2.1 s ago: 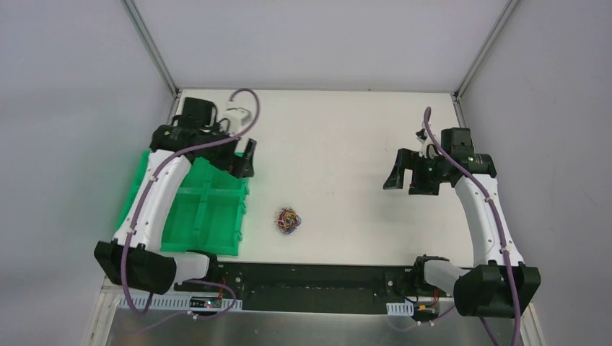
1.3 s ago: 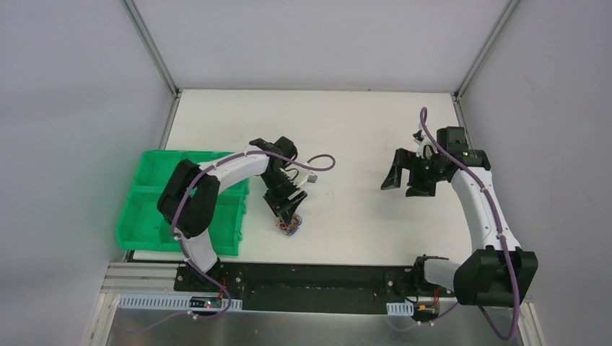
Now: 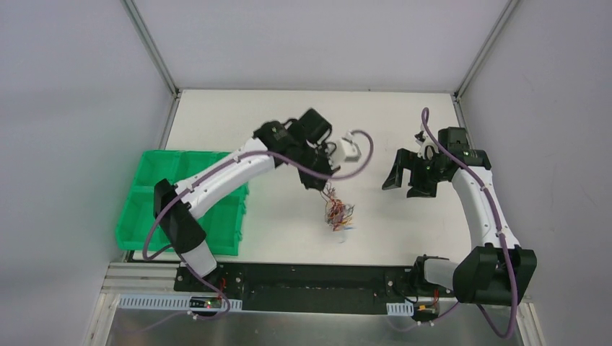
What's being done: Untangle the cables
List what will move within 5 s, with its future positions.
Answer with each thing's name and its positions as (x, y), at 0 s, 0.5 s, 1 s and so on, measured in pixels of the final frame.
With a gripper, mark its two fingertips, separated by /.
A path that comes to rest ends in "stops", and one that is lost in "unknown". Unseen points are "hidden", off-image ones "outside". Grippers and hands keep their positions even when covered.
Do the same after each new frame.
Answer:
multicoloured cable bundle: (338, 213) (326, 191) (326, 192) (322, 202) (319, 211) (329, 196) (353, 165) (435, 138) (372, 154) (331, 196) (327, 198)
thin black cable: (336, 211) (325, 191) (325, 192) (321, 202) (317, 212) (318, 198) (332, 168) (425, 133) (366, 161) (310, 202) (310, 202)
robot's left gripper: (320, 183)/(320, 183) (321, 167)/(321, 168) (327, 176)/(327, 177) (311, 216)/(311, 217) (301, 225)/(300, 226) (298, 220)/(297, 221) (276, 181)/(276, 182) (265, 189)/(265, 190) (279, 162)/(289, 181) (289, 184)/(308, 190) (297, 200)/(313, 199)
robot's right gripper: (384, 187)/(407, 194) (382, 186)/(404, 193) (370, 179)/(387, 186) (361, 179)/(379, 188) (328, 189)/(346, 193) (322, 202)/(322, 202) (403, 148)/(403, 148) (454, 125)/(454, 125) (400, 109)/(400, 109) (380, 174)/(395, 182) (338, 195)/(353, 197)

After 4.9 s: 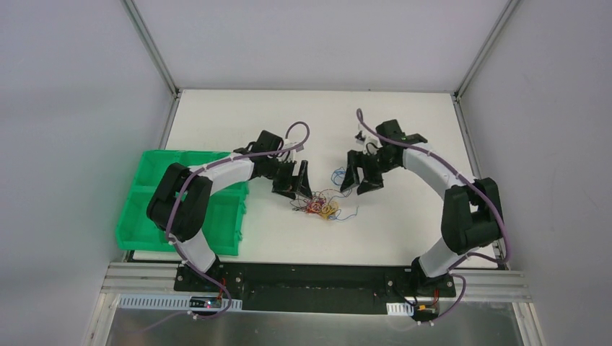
multicoloured cable bundle: (327, 198) (327, 201) (314, 178) (315, 178) (316, 179) (322, 180) (359, 180) (370, 178) (373, 179) (377, 184) (379, 186)
thin black cable: (310, 202) (310, 203) (289, 174) (292, 174) (295, 174) (301, 174) (323, 173) (330, 167) (336, 170) (350, 181) (354, 184)
robot's left gripper: (297, 196)/(313, 197) (311, 204)/(317, 202) (284, 174)/(284, 173) (290, 168)/(291, 168) (307, 175)/(308, 175) (287, 171)/(288, 170) (271, 159)/(272, 159) (256, 142)/(256, 142) (215, 106)/(216, 106) (173, 74)/(174, 74) (289, 133)/(301, 135)
robot's right gripper: (342, 190)/(357, 192) (330, 207)/(334, 208) (389, 194)/(389, 194) (395, 184)/(402, 185) (324, 174)/(343, 176) (354, 188)/(354, 188) (420, 184)/(420, 184) (425, 189)/(425, 189) (429, 195)/(430, 195) (432, 196)/(433, 196) (400, 185)/(415, 186)

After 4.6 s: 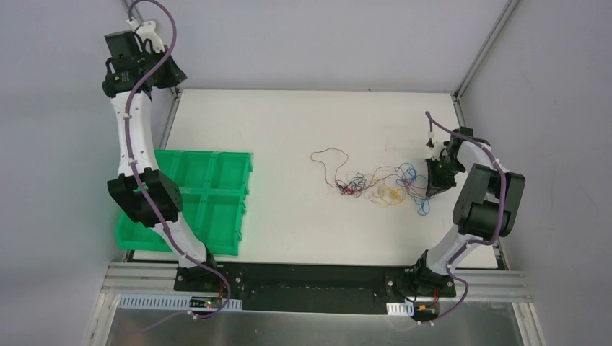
multicoloured cable bundle: (379, 185) (379, 187) (379, 187) (379, 187) (381, 187) (382, 183) (381, 173) (382, 171) (386, 174) stops
thin black cable: (354, 184) (354, 184) (354, 184) (354, 185) (355, 184) (357, 169) (359, 133) (357, 144) (360, 167) (362, 183) (362, 183)
robot's left gripper: (187, 75)/(187, 75) (312, 156)/(322, 158) (343, 183)/(348, 182) (352, 187)/(358, 186) (362, 181)/(364, 181) (371, 156)/(371, 156) (346, 71)/(346, 71) (288, 8)/(288, 9) outside outside (314, 141)/(325, 139)
robot's right gripper: (428, 195)/(428, 195) (404, 178)/(420, 180) (367, 174)/(376, 177) (362, 183)/(367, 184) (363, 185)/(366, 186) (365, 185)/(369, 185) (368, 184)/(371, 185) (376, 182)/(379, 182) (395, 175)/(397, 175) (409, 176)/(415, 175) (401, 169)/(419, 169)

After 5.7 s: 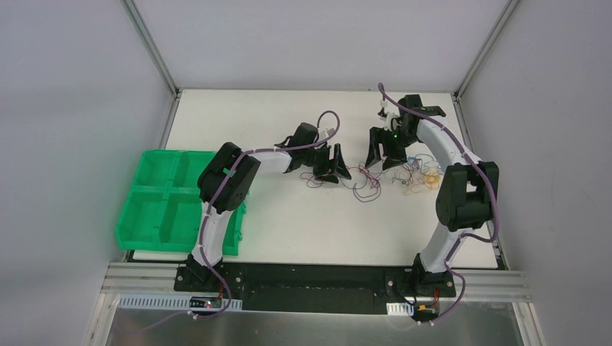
multicoloured cable bundle: (387, 176) (383, 176) (383, 170) (382, 159) (375, 156) (382, 163) (388, 168) (393, 168) (397, 167) (384, 171) (371, 175)
thin black cable: (362, 183) (362, 184) (355, 168) (316, 124) (270, 96) (290, 112) (310, 125) (331, 126) (352, 127) (352, 147) (352, 167)
robot's left gripper: (339, 181)/(351, 177) (347, 175)/(351, 174) (347, 170)/(348, 169) (280, 71)/(280, 71) (237, 43)/(237, 43) (299, 77)/(299, 77) (316, 83)/(316, 84) (316, 80)/(317, 80) (301, 47)/(301, 47) (262, 21)/(262, 21) (250, 36)/(250, 36)
robot's right gripper: (367, 166)/(383, 168) (358, 164)/(371, 164) (366, 166)/(366, 166) (389, 165)/(389, 165) (398, 167)/(406, 164) (360, 127)/(378, 124) (329, 130)/(341, 140) (327, 137)/(327, 137) (386, 160)/(386, 160) (404, 161)/(404, 161) (404, 164)/(404, 164)

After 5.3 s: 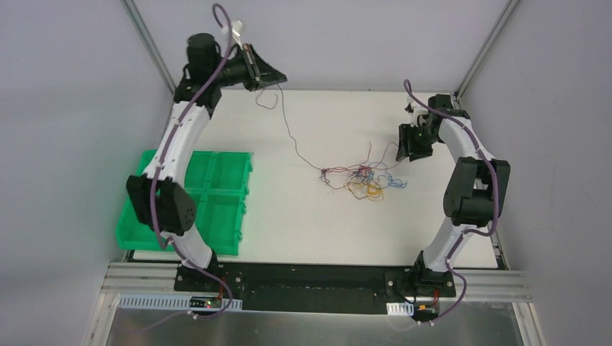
multicoloured cable bundle: (363, 177) (359, 176) (353, 177) (338, 185) (333, 184) (339, 176) (345, 169) (346, 166) (349, 167) (353, 168) (353, 169)
thin black cable: (352, 179) (348, 177) (340, 176) (321, 181) (323, 174) (336, 151) (344, 127) (305, 72) (254, 90) (195, 143) (153, 179)
robot's left gripper: (285, 76)/(286, 75) (282, 125)/(297, 121) (289, 152)/(301, 164) (330, 181)/(329, 202) (341, 160)/(341, 161) (356, 131)/(356, 132) (360, 96)/(360, 96) (313, 16)/(313, 17) (269, 45)/(269, 45) (198, 110)/(199, 110) (156, 161)/(157, 161)
robot's right gripper: (398, 160)/(410, 160) (375, 182)/(391, 179) (352, 184)/(352, 184) (336, 172)/(336, 172) (347, 150)/(358, 154) (340, 155)/(354, 137) (332, 151)/(337, 147) (362, 166)/(362, 166) (372, 167)/(372, 167) (372, 171)/(372, 171) (371, 173)/(371, 173)

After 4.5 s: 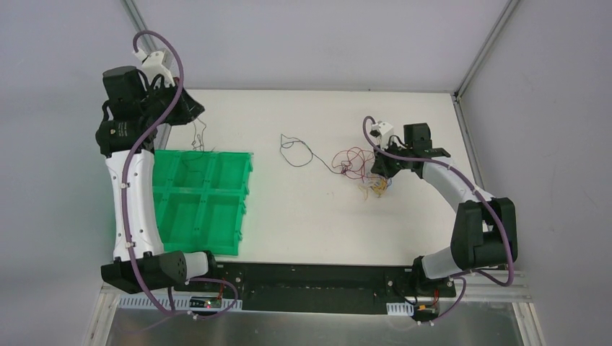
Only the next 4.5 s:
multicoloured cable bundle: (353, 168) (353, 169) (353, 170) (353, 170) (353, 170) (353, 170) (353, 170) (350, 170) (350, 184) (347, 185)
thin black cable: (199, 140) (154, 178) (137, 189) hidden hidden hidden hidden hidden hidden hidden
robot's left gripper: (203, 106)/(204, 106) (158, 158)/(159, 158) (139, 175)/(140, 175) (141, 172)/(142, 173) (147, 187)/(148, 188) (146, 201)/(147, 202) (145, 189)/(162, 209) (243, 133)/(257, 154) (328, 151)/(332, 164) (345, 157)/(346, 163)
robot's right gripper: (372, 170)/(372, 170) (371, 172)/(371, 172) (372, 174)/(372, 174) (372, 175)/(372, 175) (373, 175)/(373, 175) (373, 175)/(373, 175) (372, 175)/(372, 175) (353, 165)/(353, 165) (344, 176)/(344, 176) (338, 181)/(338, 181)

